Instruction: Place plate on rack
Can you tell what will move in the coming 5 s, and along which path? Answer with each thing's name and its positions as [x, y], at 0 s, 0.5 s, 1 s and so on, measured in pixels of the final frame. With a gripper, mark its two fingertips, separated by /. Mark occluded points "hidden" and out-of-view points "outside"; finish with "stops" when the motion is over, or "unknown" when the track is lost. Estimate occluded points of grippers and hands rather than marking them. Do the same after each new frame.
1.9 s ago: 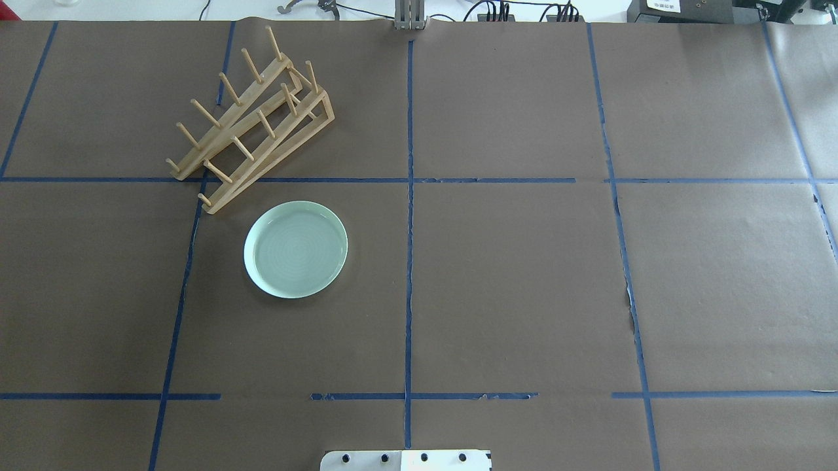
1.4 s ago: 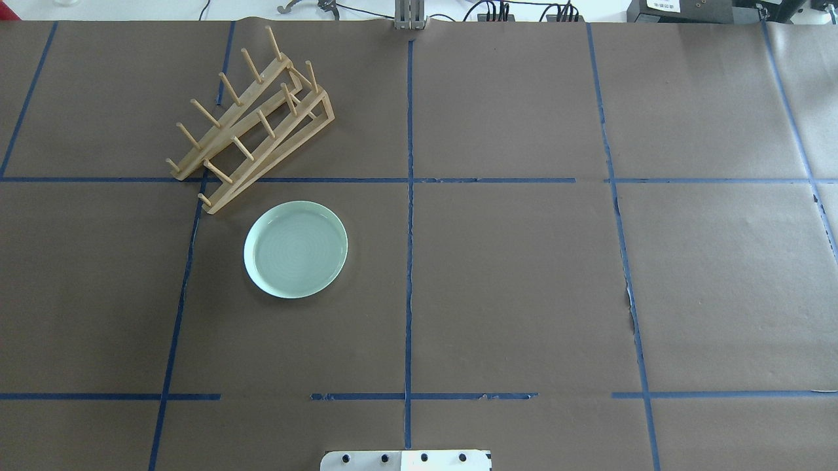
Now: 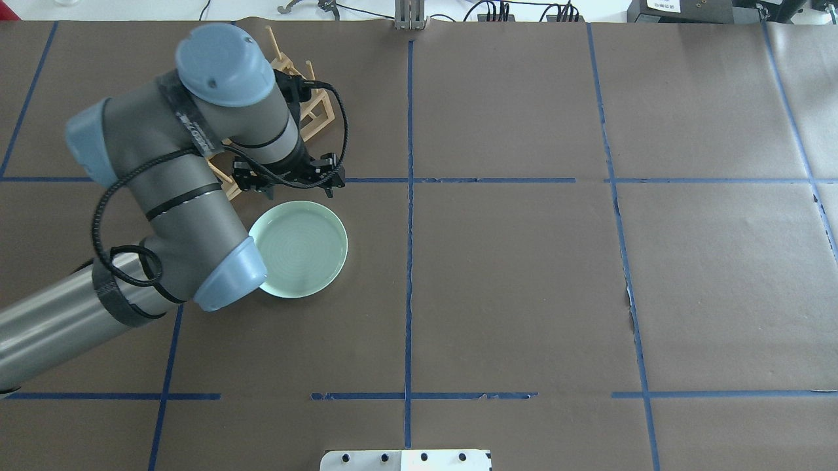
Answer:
pale green plate: [296, 249] [296, 249] [296, 249] [296, 248] [292, 243] [286, 203] [278, 134] [270, 65] [264, 9] [268, 12] [267, 24]
robot's left gripper: [286, 205]/[340, 205] [312, 249]/[358, 253] [320, 260]/[353, 264] [323, 260]/[348, 263] [336, 259]/[337, 259] [343, 199]/[344, 199] [330, 63]/[331, 62] outside outside outside outside

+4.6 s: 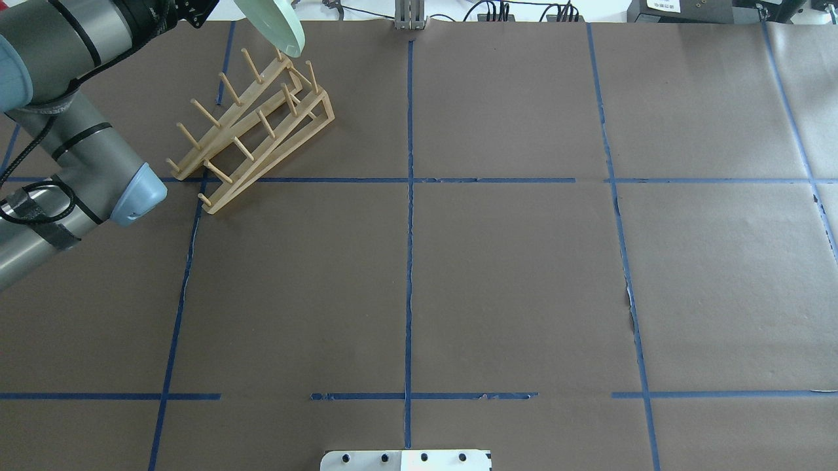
pale green plate: [268, 13] [267, 26] [270, 38] [271, 46] [274, 57] [278, 65] [280, 58] stops
robot's left gripper: outside outside outside [254, 4]/[254, 3] [262, 24]/[262, 23] [266, 35]/[266, 33] [259, 40]/[266, 17] [191, 34]/[218, 3] [26, 57]/[76, 57] outside outside

